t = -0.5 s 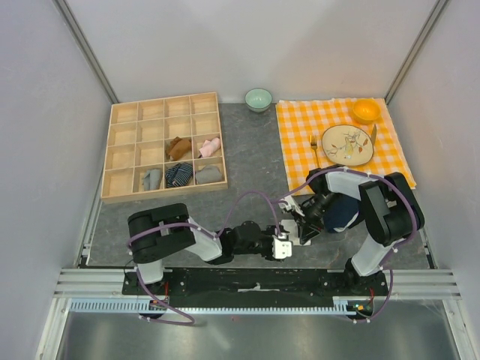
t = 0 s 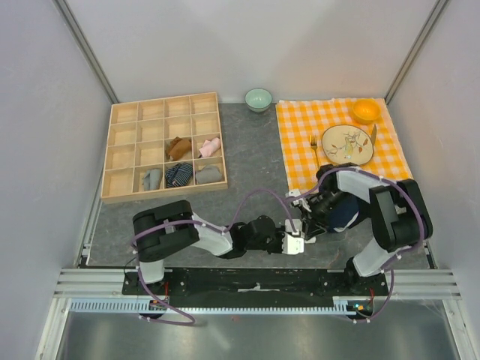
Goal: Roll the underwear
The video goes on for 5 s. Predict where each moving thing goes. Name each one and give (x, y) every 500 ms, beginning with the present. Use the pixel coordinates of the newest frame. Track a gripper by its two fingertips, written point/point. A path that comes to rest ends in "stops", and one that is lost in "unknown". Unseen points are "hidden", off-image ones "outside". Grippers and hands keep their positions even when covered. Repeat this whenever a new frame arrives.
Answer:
white underwear: (300, 231) (299, 229) (298, 228) (298, 227) (298, 228) (298, 229) (299, 229) (277, 211) (240, 187) (196, 169) (155, 152)
robot's left gripper: (294, 240)/(294, 240) (294, 227)/(294, 227) (293, 229)/(294, 230) (282, 223)/(288, 228) (284, 217)/(291, 229) (293, 221)/(297, 231) (293, 229)/(294, 231) (273, 219)/(274, 221) (221, 159)/(223, 160) (152, 147)/(154, 146) (151, 154)/(154, 153)
robot's right gripper: (305, 238)/(302, 232) (311, 225)/(309, 212) (304, 235)/(301, 222) (302, 229)/(301, 226) (302, 230)/(301, 228) (302, 232)/(301, 229) (303, 232)/(302, 226) (301, 199)/(302, 185) (303, 206)/(305, 193) stops

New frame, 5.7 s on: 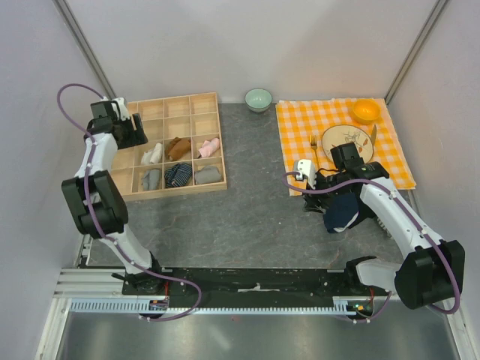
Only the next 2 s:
robot's left gripper: (130, 144)/(147, 140) (154, 138)/(177, 140) (175, 179)/(195, 190) (171, 183)/(193, 196) (173, 184)/(194, 197)
robot's right gripper: (303, 209)/(305, 196) (313, 187)/(325, 169) (341, 137)/(372, 130) (355, 136)/(388, 134) (358, 138)/(391, 137)

